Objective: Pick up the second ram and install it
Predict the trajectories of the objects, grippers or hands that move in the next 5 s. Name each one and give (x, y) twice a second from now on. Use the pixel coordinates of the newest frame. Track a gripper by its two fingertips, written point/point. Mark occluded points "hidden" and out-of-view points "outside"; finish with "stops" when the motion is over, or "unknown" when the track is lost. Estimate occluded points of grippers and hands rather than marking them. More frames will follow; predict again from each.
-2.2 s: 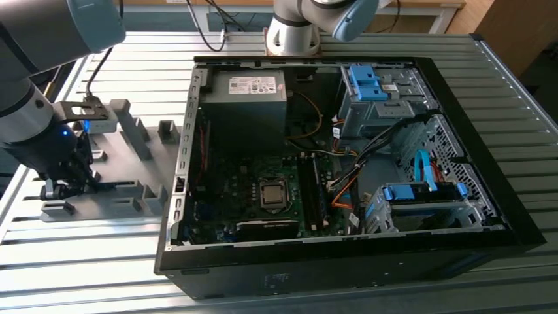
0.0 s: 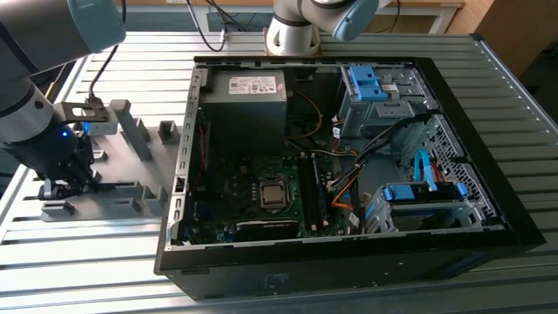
green RAM stick: (95, 188) (95, 187) (94, 186) (92, 185) (89, 182) (87, 181) (85, 177) stops
gripper: (93, 188)/(92, 190) (93, 188)/(92, 190) (92, 187)/(92, 189) (91, 185)/(90, 188) (89, 183)/(88, 185) (86, 181)/(85, 183) (84, 178)/(83, 180) stops

